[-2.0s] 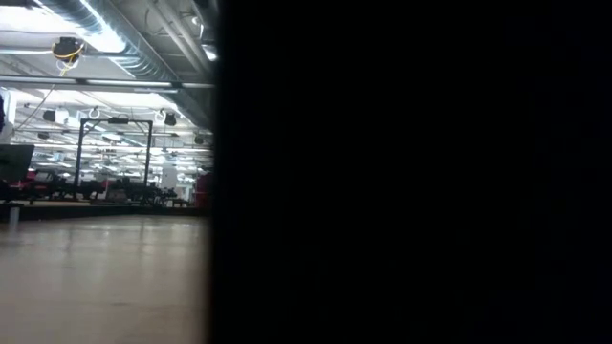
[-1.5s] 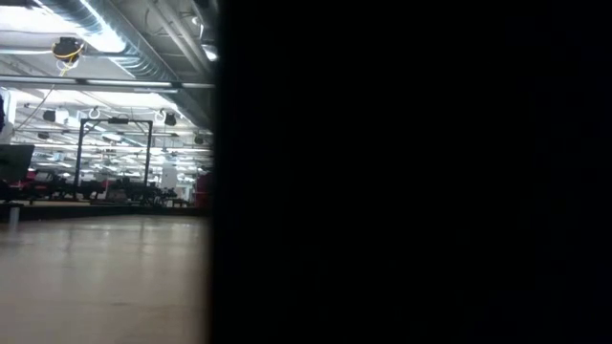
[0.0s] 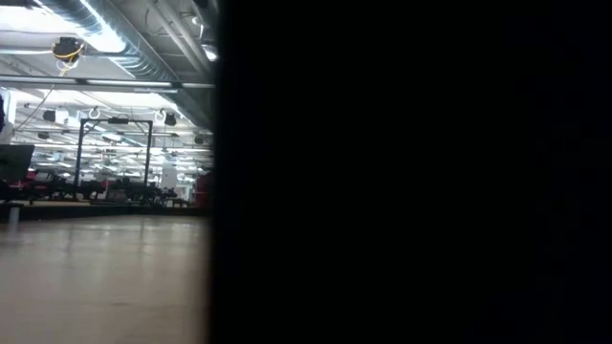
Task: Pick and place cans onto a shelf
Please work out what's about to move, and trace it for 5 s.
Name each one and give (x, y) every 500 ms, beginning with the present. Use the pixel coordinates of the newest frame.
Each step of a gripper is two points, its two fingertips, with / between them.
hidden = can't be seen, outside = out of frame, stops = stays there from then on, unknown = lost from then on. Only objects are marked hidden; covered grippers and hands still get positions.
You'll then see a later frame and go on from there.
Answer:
robot's left gripper: (205, 8)/(205, 8) (205, 8)/(205, 8) (205, 8)/(205, 8) (205, 8)/(205, 8) (209, 12)/(209, 12) (241, 37)/(241, 37) (281, 71)/(279, 70) (283, 118)/(282, 118) (287, 122)/(286, 123) (294, 145)/(293, 146) (288, 140)/(287, 141)
robot's right gripper: (551, 12)/(551, 12) outside outside outside outside outside outside outside outside stops

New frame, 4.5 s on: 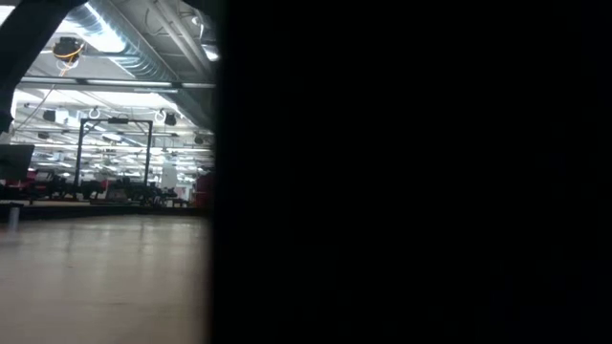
robot's left gripper: (294, 145)/(293, 146) (288, 140)/(287, 141) (294, 139)/(293, 140) (296, 135)/(295, 136) (295, 136)/(294, 136) (286, 140)/(286, 141) (282, 143)/(282, 143) (254, 104)/(254, 104) (239, 44)/(239, 44) (213, 54)/(213, 54) (213, 55)/(213, 55)
robot's right gripper: outside outside outside outside outside outside outside (394, 17)/(394, 17) (354, 60)/(353, 62) (326, 105)/(325, 109) (312, 128)/(312, 132)

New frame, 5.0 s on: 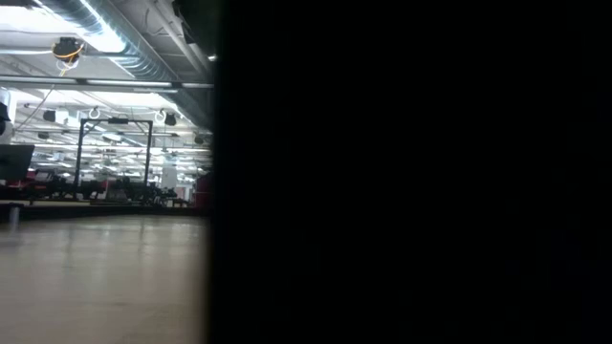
robot's left gripper: (213, 55)/(213, 55) (213, 55)/(213, 55) (217, 64)/(217, 64) (220, 65)/(220, 65) (213, 69)/(216, 67) (251, 96)/(249, 96) (279, 139)/(275, 140) (289, 153)/(283, 154) (282, 152)/(276, 153) (294, 142)/(291, 143) (298, 166)/(296, 166)
robot's right gripper: (312, 128)/(312, 132) (324, 121)/(326, 124) (322, 119)/(325, 123) (322, 118)/(325, 123) (322, 118)/(325, 123) (328, 99)/(330, 104) (362, 44)/(364, 49) (373, 35)/(375, 40) stops

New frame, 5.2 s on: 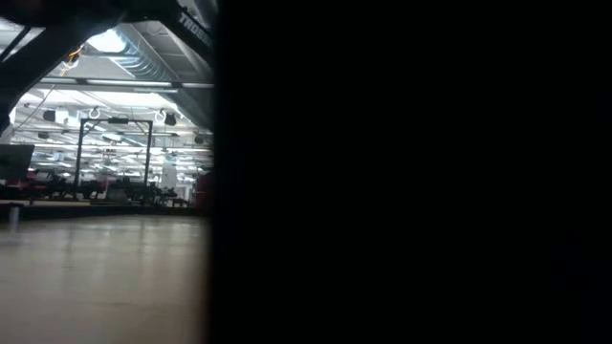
robot's left gripper: (301, 172)/(299, 172) (298, 182)/(297, 182) (299, 185)/(298, 185) (296, 187)/(296, 187) (290, 186)/(290, 186) (284, 154)/(284, 154) (306, 98)/(306, 98) (355, 51)/(355, 51) outside outside (417, 13)/(417, 13)
robot's right gripper: (373, 35)/(375, 40) (373, 35)/(375, 40) (373, 35)/(375, 40) (372, 35)/(375, 40) (372, 35)/(375, 40) (375, 37)/(377, 41) (395, 24)/(395, 29) outside outside outside outside

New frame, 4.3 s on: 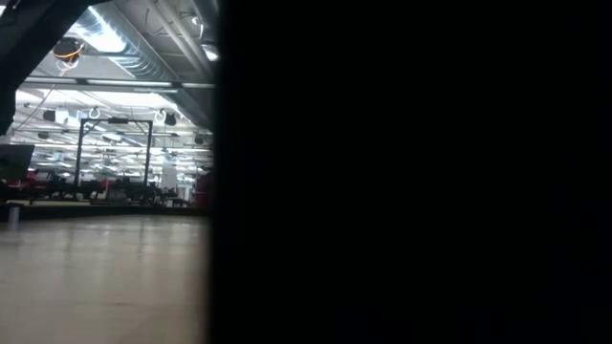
robot's left gripper: outside (436, 0)/(436, 0) (397, 17)/(397, 17) (379, 13)/(379, 13) (377, 15)/(377, 15) (370, 28)/(370, 28) (377, 30)/(377, 30) (385, 20)/(385, 20) (384, 24)/(384, 24) stops
robot's right gripper: outside outside outside (409, 19)/(408, 25) (401, 29)/(402, 34) (400, 17)/(402, 22) (396, 12)/(399, 19) (404, 22)/(407, 28) (403, 22)/(405, 28) (399, 22)/(401, 28) (397, 33)/(399, 38)

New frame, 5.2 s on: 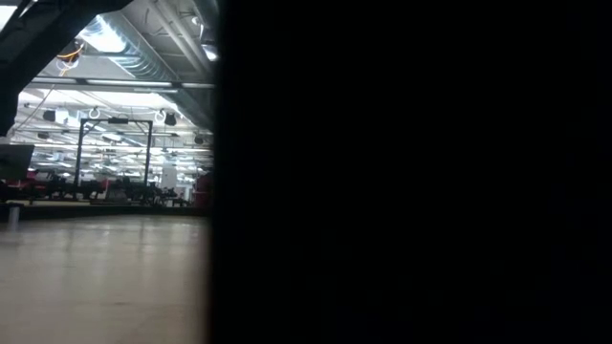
robot's left gripper: (385, 27)/(385, 27) (385, 27)/(385, 27) (386, 27)/(386, 27) (387, 27)/(387, 27) (391, 23)/(391, 23) (398, 16)/(398, 16) (398, 15)/(398, 15) (404, 3)/(406, 4) outside outside outside
robot's right gripper: (396, 32)/(399, 37) (394, 26)/(397, 31) (396, 26)/(398, 30) (398, 28)/(400, 32) (399, 28)/(402, 32) (403, 32)/(405, 36) (403, 34)/(404, 35) (405, 36)/(405, 36) (421, 32)/(421, 33) outside outside

